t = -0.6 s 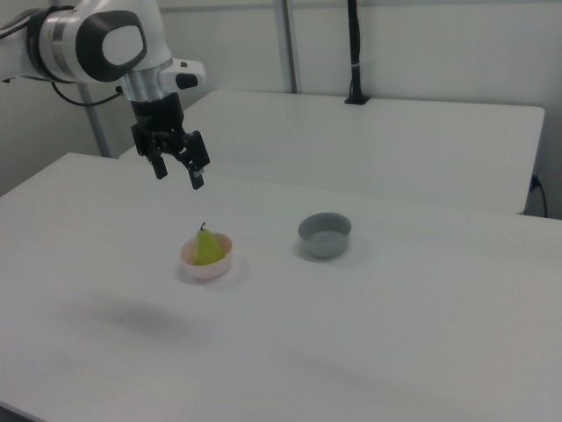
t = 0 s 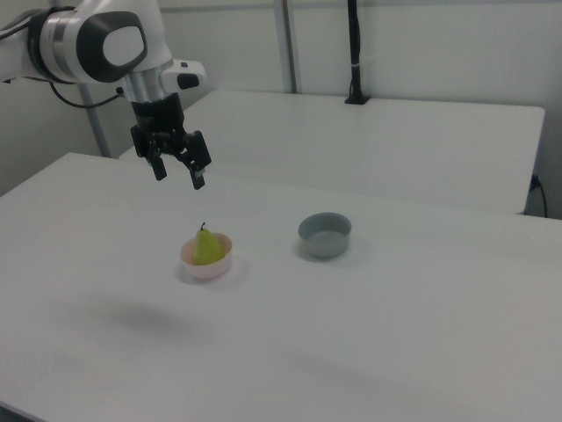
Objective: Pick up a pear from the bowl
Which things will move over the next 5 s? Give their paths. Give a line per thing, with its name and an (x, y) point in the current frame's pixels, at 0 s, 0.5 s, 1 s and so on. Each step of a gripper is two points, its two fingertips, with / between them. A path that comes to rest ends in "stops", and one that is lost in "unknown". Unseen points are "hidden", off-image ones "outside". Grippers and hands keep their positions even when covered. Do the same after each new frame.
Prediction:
green pear: (208, 249) (208, 249) (208, 249) (208, 249) (207, 249) (208, 244) (216, 240) (251, 246) (285, 252) (292, 257) (295, 261)
gripper: (200, 185)/(165, 177) (213, 190)/(176, 184) (221, 218)/(186, 213) (224, 243)/(190, 239) (226, 250)/(194, 246) (224, 252)/(196, 249) (221, 233)/(193, 230) (238, 212)/(209, 209) (303, 251)/(273, 247) (312, 265)/(281, 260) (312, 251)/(275, 247)

